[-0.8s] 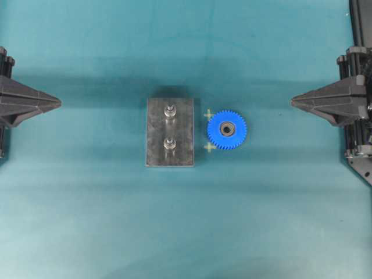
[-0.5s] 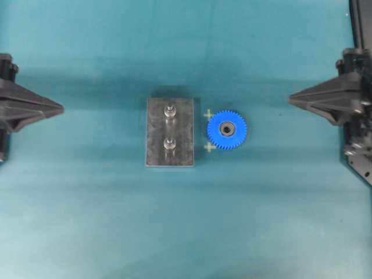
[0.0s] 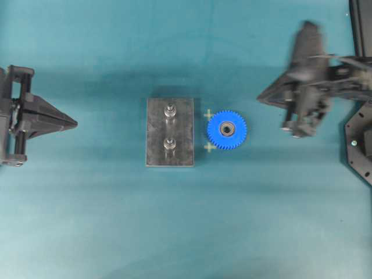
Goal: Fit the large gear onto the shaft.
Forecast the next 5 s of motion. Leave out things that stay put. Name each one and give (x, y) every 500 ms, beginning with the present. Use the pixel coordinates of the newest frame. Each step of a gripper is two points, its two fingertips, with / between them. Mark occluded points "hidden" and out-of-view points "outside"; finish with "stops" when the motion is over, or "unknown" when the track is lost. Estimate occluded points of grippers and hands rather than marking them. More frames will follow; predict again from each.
large blue gear: (227, 130) (227, 130) (227, 130) (227, 130) (227, 130) (227, 130) (227, 129) (220, 121) (186, 105) (177, 105) (171, 104)
robot's left gripper: (81, 124)/(81, 126) (85, 130)/(85, 131) stops
robot's right gripper: (263, 99)/(263, 98) (246, 116)/(252, 97) (227, 123)/(235, 96) (226, 130)/(234, 100) (225, 132)/(233, 102) (225, 132)/(232, 103) (228, 126)/(232, 110) (221, 117)/(226, 100) (187, 101)/(192, 84) (172, 99)/(176, 82) (172, 99)/(176, 81)

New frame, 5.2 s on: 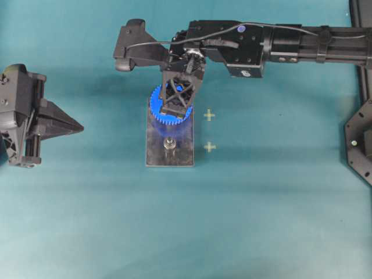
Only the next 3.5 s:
robot's right gripper: (172, 99)/(176, 81) (171, 99)/(175, 81) (169, 101)/(174, 82) (169, 106)/(176, 79) (168, 109)/(175, 81) (173, 118)/(181, 90) (173, 118)/(180, 90) (182, 112)/(189, 82)

